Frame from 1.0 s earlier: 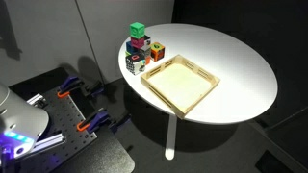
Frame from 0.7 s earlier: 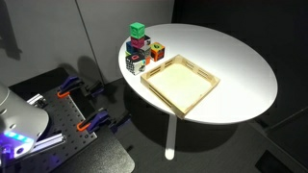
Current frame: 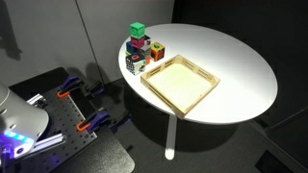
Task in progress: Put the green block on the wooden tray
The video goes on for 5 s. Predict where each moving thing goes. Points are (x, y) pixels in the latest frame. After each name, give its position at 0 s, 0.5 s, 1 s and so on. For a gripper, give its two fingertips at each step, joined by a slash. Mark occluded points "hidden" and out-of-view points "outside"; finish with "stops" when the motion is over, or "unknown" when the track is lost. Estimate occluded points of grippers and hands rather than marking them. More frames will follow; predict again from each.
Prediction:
gripper: outside outside outside outside outside (128, 3)/outside (134, 13)/(123, 7) (138, 18)/(126, 13) (136, 18)/(125, 14) (137, 24)/(126, 20) (138, 26)/(128, 22)

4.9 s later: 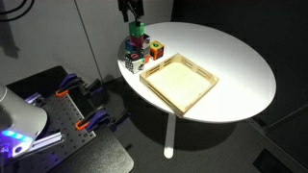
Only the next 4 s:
green block: (137, 29) (137, 29) (136, 29) (136, 29) (139, 31) (143, 35) (147, 38) (152, 48) (167, 73)
gripper: (138, 27)/(127, 23) (141, 23)/(131, 19) (139, 22)/(129, 19) (140, 25)/(129, 21) (140, 28)/(134, 26) (145, 29)/(140, 26) (151, 38)/(145, 35) (153, 47)/(148, 43) (153, 39)/(145, 32)

